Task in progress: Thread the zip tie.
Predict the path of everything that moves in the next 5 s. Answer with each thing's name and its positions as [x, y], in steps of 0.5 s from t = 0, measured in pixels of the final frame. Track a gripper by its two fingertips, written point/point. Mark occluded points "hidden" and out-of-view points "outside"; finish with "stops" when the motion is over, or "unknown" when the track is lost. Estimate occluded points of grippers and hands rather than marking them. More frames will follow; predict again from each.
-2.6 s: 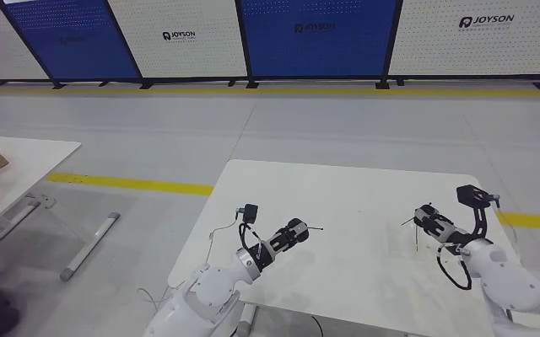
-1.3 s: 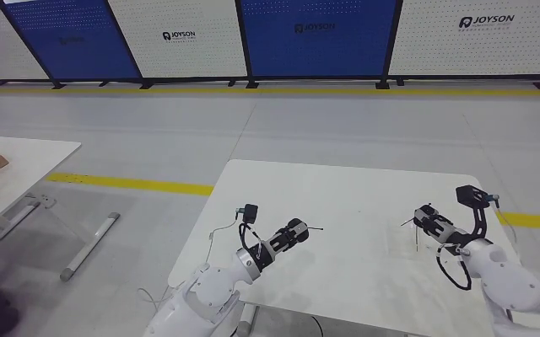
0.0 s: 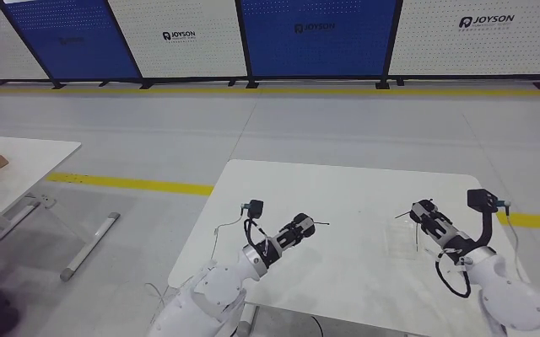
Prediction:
black zip tie: [313, 222] [317, 218] [321, 213] [323, 210] [323, 210] [323, 210] [324, 212] [324, 214] [330, 220] stops
black zip tie: [414, 210] [406, 209] [397, 209] [391, 208] [391, 206] [391, 204] [379, 205] [368, 206] [369, 206] [362, 211] [365, 212]
robot's left gripper: [312, 218]/[312, 218] [328, 219]/[328, 219] [323, 205]/[324, 205] [323, 205]/[324, 205] [323, 205]/[324, 205] [323, 205]/[323, 205] [326, 210]/[327, 210] [326, 210]/[327, 210] [332, 215]/[333, 215] stops
robot's right gripper: [410, 204]/[411, 205] [410, 205]/[410, 205] [388, 204]/[388, 204] [388, 204]/[388, 204] [389, 201]/[389, 201] [388, 199]/[388, 199] [388, 199]/[388, 199] [365, 200]/[365, 200] [366, 201]/[367, 201] [358, 206]/[358, 206] [360, 209]/[360, 209]

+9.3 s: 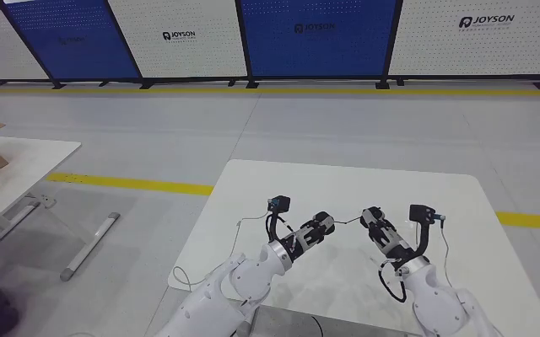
black zip tie: [363, 217] [362, 217] [359, 217] [354, 217] [357, 218] [357, 218] [357, 217] [356, 217] [356, 218] [354, 219] [349, 219]
robot's right gripper: [361, 210]/[361, 210] [359, 211]/[360, 212] [355, 212]/[356, 212] [351, 212]/[351, 212] [354, 212]/[355, 212] [351, 213]/[351, 213] [352, 212]/[353, 212] [353, 213]/[353, 213] [350, 213]/[354, 214] [344, 216]/[351, 217] [348, 217]/[348, 217]

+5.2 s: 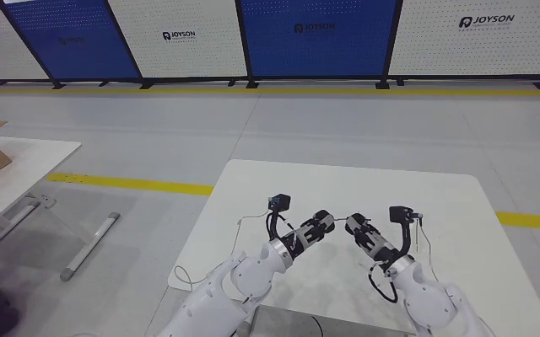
robot's left gripper: [333, 215]/[333, 215] [332, 216]/[333, 216] [318, 216]/[342, 215] [316, 219]/[348, 219] [332, 214]/[336, 214] [337, 216]/[337, 216] [336, 217]/[336, 217] [332, 213]/[332, 213] stops

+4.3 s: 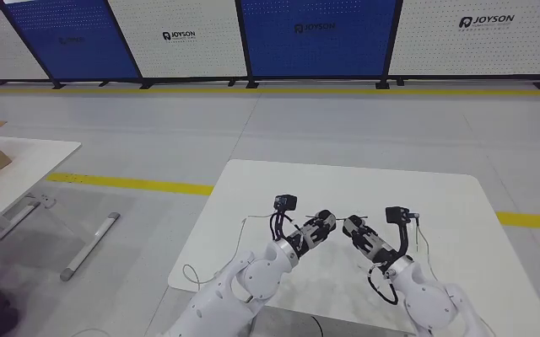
black zip tie: [332, 219] [332, 220] [332, 220] [331, 220] [329, 218] [329, 217] [328, 215] [326, 211] [324, 208] [325, 208] [327, 213]
robot's left gripper: [334, 215]/[335, 215] [333, 214]/[333, 214] [336, 216]/[336, 216] [334, 217]/[335, 217] [321, 214]/[339, 214] [331, 213]/[331, 213] [329, 209]/[329, 209] [323, 203]/[323, 203] [325, 205]/[326, 204] [326, 205]/[326, 204] [329, 210]/[329, 210]
robot's right gripper: [342, 221]/[342, 221] [339, 219]/[349, 219] [342, 219]/[342, 219] [342, 219]/[342, 219] [348, 217]/[348, 217] [346, 218]/[346, 218] [337, 220]/[351, 221] [337, 228]/[370, 232] [333, 232]/[362, 235] [328, 230]/[353, 234] [329, 227]/[340, 228]

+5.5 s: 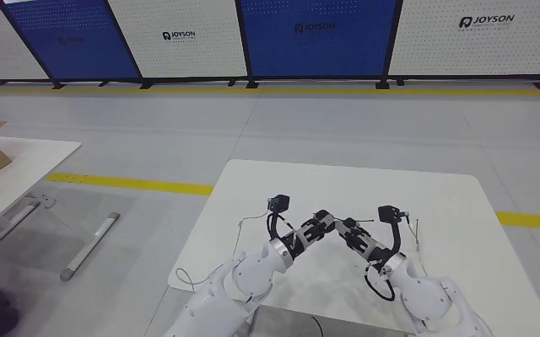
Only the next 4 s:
black zip tie: [331, 218] [331, 218] [331, 218] [331, 218] [331, 218] [330, 215] [322, 210] [312, 206] [304, 202]
black zip tie: [343, 219] [343, 220] [341, 219] [339, 219] [338, 219] [334, 217] [325, 210] [315, 205] [306, 201]
robot's left gripper: [333, 215]/[333, 215] [333, 215]/[333, 215] [334, 217]/[334, 217] [334, 215]/[334, 215] [335, 214]/[335, 214] [335, 213]/[335, 213] [324, 204]/[324, 204] [317, 205]/[317, 205] [305, 197]/[305, 197]
robot's right gripper: [331, 223]/[340, 224] [333, 222]/[339, 222] [336, 222]/[337, 222] [334, 226]/[334, 226] [332, 229]/[333, 229] [334, 230]/[334, 230] [351, 212]/[362, 219] [403, 205]/[395, 219] [446, 195]/[423, 214]

